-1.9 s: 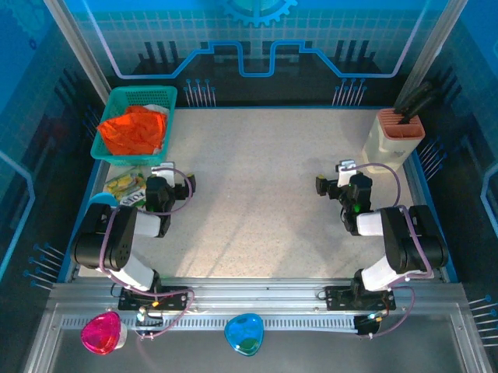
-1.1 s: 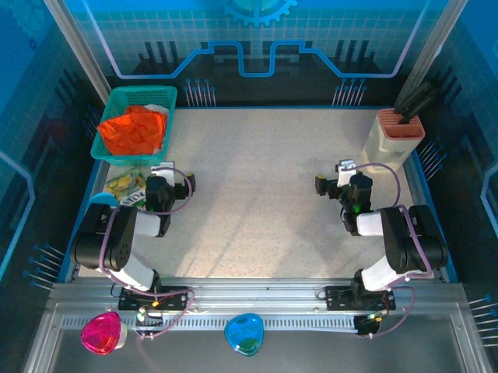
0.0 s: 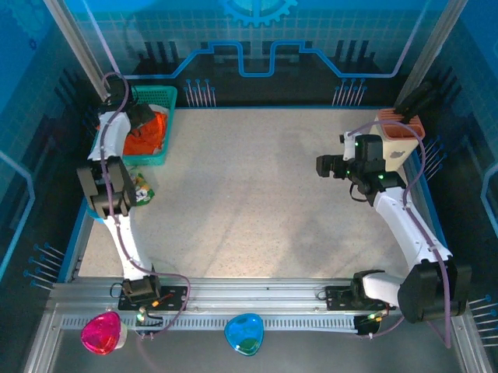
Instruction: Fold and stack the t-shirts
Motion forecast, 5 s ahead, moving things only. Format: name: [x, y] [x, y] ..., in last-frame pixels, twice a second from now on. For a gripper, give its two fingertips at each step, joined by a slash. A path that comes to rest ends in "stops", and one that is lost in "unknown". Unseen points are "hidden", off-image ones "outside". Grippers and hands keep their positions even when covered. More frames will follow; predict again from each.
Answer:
orange t-shirt: [134, 131] [134, 131] [135, 132] [156, 125] [204, 162] [241, 193] [244, 194] [246, 194] [246, 194] [254, 189] [257, 190]
robot's left gripper: [130, 128]/[147, 117] [144, 134]/[151, 128] [146, 127]/[146, 127] [173, 86]/[173, 86] [264, 184]/[265, 184] [273, 195]/[296, 211] [200, 167]/[231, 169] [181, 189]/[208, 183] [192, 185]/[198, 184] [183, 192]/[183, 192] [177, 213]/[178, 212]
robot's right gripper: [321, 161]/[349, 160] [323, 166]/[351, 164] [330, 162]/[361, 160] [335, 162]/[367, 159] [336, 162]/[367, 160] [332, 165]/[361, 163] [274, 181]/[298, 174] [235, 182]/[254, 167] [227, 183]/[239, 172] [253, 160]/[254, 160] [320, 186]/[321, 186]

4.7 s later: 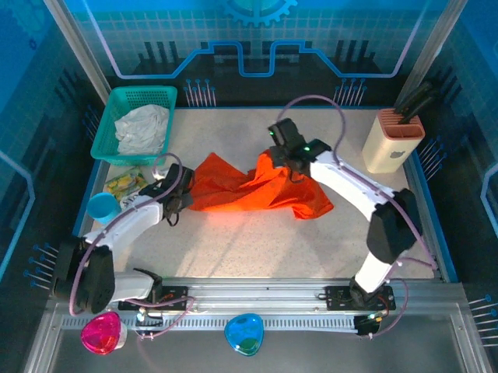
orange t-shirt: [258, 187] [257, 191] [257, 194] [257, 194] [257, 194] [264, 188] [275, 177] [283, 169] [283, 170] [278, 170] [276, 169]
robot's left gripper: [176, 199]/[176, 199] [174, 222]/[190, 216] [178, 193]/[199, 187] [189, 190]/[198, 187] [179, 193]/[183, 192] [167, 192]/[178, 188] [172, 195]/[183, 192] [189, 175]/[209, 171] [206, 168]/[218, 166] [211, 162]/[211, 162] [220, 123]/[220, 123]
robot's right gripper: [283, 152]/[284, 152] [318, 188]/[326, 189] [301, 168]/[320, 167] [285, 173]/[297, 170] [260, 171]/[273, 166] [280, 148]/[280, 148] [299, 118]/[300, 118] [300, 148]/[324, 148] [303, 188]/[326, 187] [302, 211]/[308, 211] [303, 207]/[303, 207]

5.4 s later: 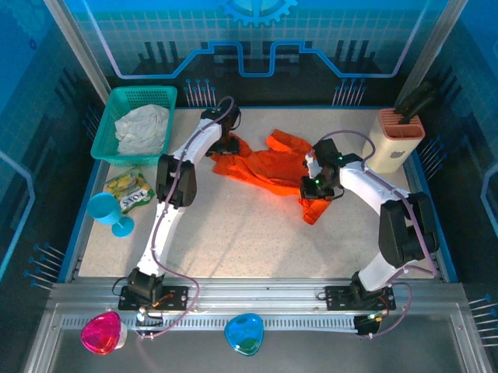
orange t-shirt: [275, 168] [272, 168] [272, 168] [272, 167] [269, 169] [255, 181] [252, 194] [254, 196] [256, 198] [258, 199] [260, 200]
robot's left gripper: [214, 155]/[232, 155] [195, 140]/[219, 138] [207, 174]/[221, 172] [214, 173]/[214, 173] [215, 144]/[215, 144] [189, 210]/[189, 210] [179, 230]/[179, 230] [179, 227]/[179, 227] [179, 236]/[179, 236] [172, 246]/[185, 238] [189, 214]/[206, 205]
robot's right gripper: [303, 196]/[303, 196] [302, 195]/[303, 195] [303, 198]/[303, 198] [302, 199]/[303, 199] [302, 201]/[302, 201] [295, 211]/[295, 211] [282, 234]/[300, 230] [308, 230]/[310, 230] [326, 233]/[326, 233] [327, 225]/[338, 230] [295, 152]/[316, 149]

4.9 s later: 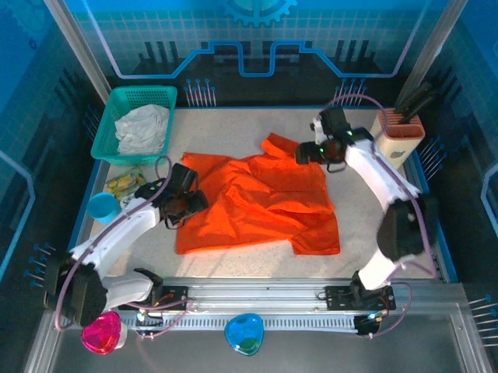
orange t-shirt: [260, 200] [260, 200] [266, 197] [272, 193] stops
robot's left gripper: [183, 214]/[202, 205] [199, 224]/[216, 218] [201, 223]/[217, 217] [203, 220]/[219, 215] [205, 201]/[231, 196] [213, 165]/[219, 164] [220, 157]/[225, 156] [205, 158]/[209, 156] [204, 145]/[221, 140] [219, 180]/[236, 177] [219, 191]/[236, 189]
robot's right gripper: [300, 159]/[322, 158] [291, 152]/[307, 149] [303, 146]/[303, 146] [328, 119]/[331, 119] [318, 132]/[335, 133] [330, 155]/[330, 155] [324, 160]/[324, 160] [336, 168]/[336, 168] [328, 158]/[330, 158] [306, 137]/[307, 137] [310, 134]/[311, 134]

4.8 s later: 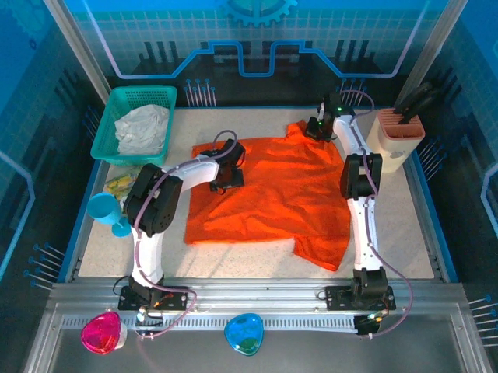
robot's left gripper: [220, 187]/[237, 184] [218, 192]/[235, 189] [218, 191]/[235, 189] [226, 169]/[247, 168] [226, 177]/[243, 176] [223, 175]/[242, 174] [205, 159]/[232, 156] [199, 210]/[218, 208] [201, 212]/[221, 209] [197, 218]/[218, 214] [188, 153]/[202, 149]
robot's right gripper: [306, 138]/[306, 138] [316, 129]/[316, 129] [318, 116]/[319, 117] [310, 133]/[310, 134] [306, 130]/[307, 130] [307, 127]/[309, 128] [325, 139]/[332, 144] [329, 219]/[331, 220] [343, 232]/[343, 232] [344, 229]/[350, 234] [328, 201]/[334, 203]

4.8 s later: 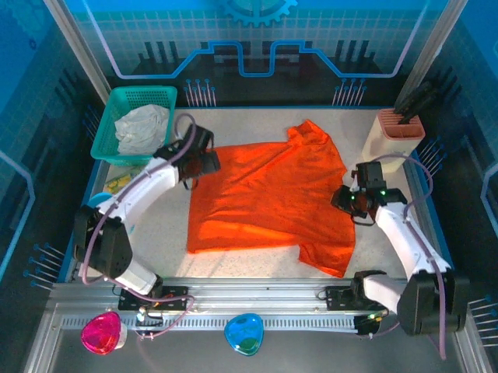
orange t-shirt: [275, 197] [275, 197] [275, 197] [275, 197] [274, 197] [273, 198] [273, 200] [272, 205] stops
robot's left gripper: [192, 171]/[212, 165] [190, 154]/[202, 151] [191, 155]/[203, 153] [194, 157]/[204, 155] [199, 158]/[200, 158] [199, 155]/[199, 155] [203, 157]/[203, 157] stops
robot's right gripper: [335, 201]/[341, 204] [327, 201]/[333, 204] [327, 204]/[332, 206] [326, 205]/[331, 207] [323, 190]/[332, 193] [313, 137]/[327, 139] [315, 143]/[323, 143] [324, 162]/[325, 162] [323, 138]/[337, 139] [314, 142]/[327, 139] [311, 141]/[322, 139]

